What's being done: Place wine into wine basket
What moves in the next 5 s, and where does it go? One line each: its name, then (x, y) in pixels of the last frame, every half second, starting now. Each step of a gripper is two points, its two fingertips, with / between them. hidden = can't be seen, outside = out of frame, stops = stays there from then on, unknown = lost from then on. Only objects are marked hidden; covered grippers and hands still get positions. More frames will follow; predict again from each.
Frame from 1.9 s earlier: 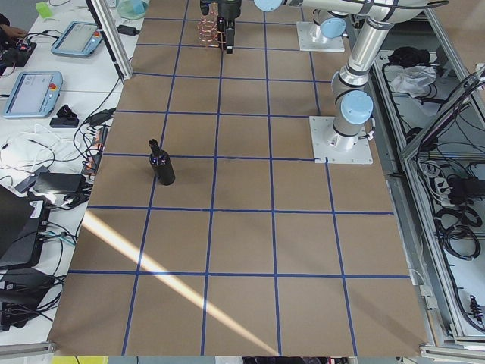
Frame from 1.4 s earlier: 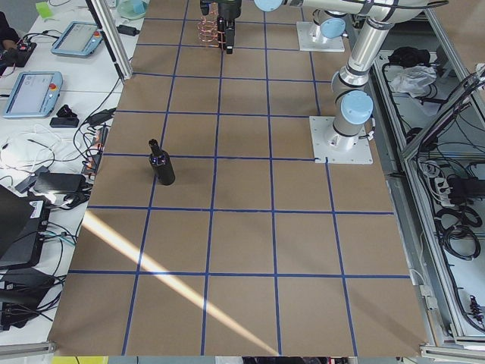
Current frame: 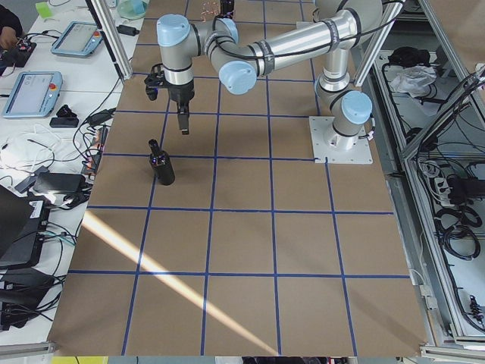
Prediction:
dark wine bottle: (162, 165) (162, 165) (162, 165) (162, 165) (162, 164) (162, 164) (165, 146) (180, 125) (208, 100) (217, 86) (223, 77)
robot's left gripper: (187, 134)/(187, 115) (159, 150)/(164, 130) (153, 158)/(160, 138) (154, 160)/(159, 140) (153, 154)/(157, 136) (153, 151)/(155, 144) (155, 143)/(157, 136) (169, 107)/(170, 101) (206, 83)/(205, 78) (221, 60)/(219, 54) (220, 60)/(219, 55)

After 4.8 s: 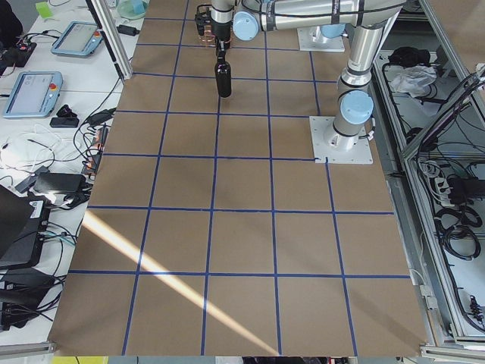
robot's left gripper: (220, 61)/(219, 56) (222, 58)/(221, 53) (222, 60)/(222, 55) (222, 61)/(222, 56) (222, 64)/(219, 51) (218, 65)/(215, 50) (231, 53)/(227, 38) (231, 53)/(227, 36) (225, 66)/(220, 48) stops
robot's right gripper: outside outside outside outside outside outside outside (235, 27)/(239, 17) (225, 43)/(228, 32) (222, 58)/(225, 46) (225, 64)/(228, 51)

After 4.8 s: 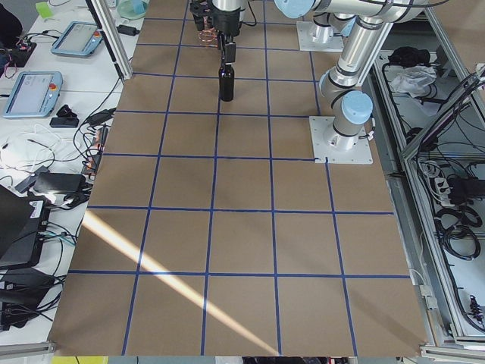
dark wine bottle: (227, 80) (227, 80) (227, 80) (227, 80) (227, 80) (226, 80) (225, 78) (225, 60) (225, 31) (225, 27) (224, 24)
robot's right gripper: (224, 62)/(226, 50) (226, 64)/(229, 53) (227, 63)/(228, 58) (227, 64)/(228, 58) (225, 64)/(227, 56) (224, 66)/(226, 59) (224, 62)/(225, 57) (223, 53)/(224, 48) (236, 4)/outside outside outside

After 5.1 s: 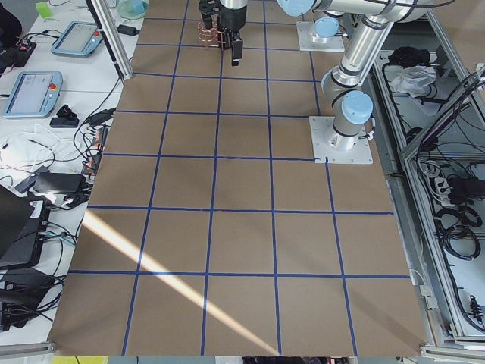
robot's left gripper: (235, 66)/(228, 48) (236, 57)/(231, 43) (226, 57)/(224, 43) stops

